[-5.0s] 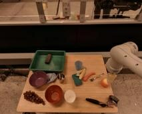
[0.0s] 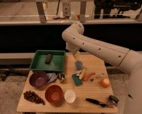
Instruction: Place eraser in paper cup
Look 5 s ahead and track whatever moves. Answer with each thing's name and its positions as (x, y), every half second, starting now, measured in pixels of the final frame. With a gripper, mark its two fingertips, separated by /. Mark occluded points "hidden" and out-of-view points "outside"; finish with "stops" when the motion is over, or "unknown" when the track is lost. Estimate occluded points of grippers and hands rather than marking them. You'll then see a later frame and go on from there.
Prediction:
robot's right gripper: (77, 58)/(66, 48) (73, 57)/(63, 47) (70, 57)/(59, 47) (66, 56)/(54, 48) (65, 56)/(54, 48) (62, 56)/(51, 49) (60, 57)/(50, 49) (60, 57)/(49, 51) stops

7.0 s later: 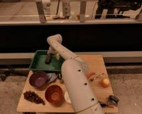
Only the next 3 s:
robot's right gripper: (58, 58)/(48, 53) (56, 58)/(46, 54) (55, 59)/(43, 55) (55, 59)/(43, 57) (55, 59)/(44, 57) (56, 60)/(44, 57) (53, 59)/(47, 58)

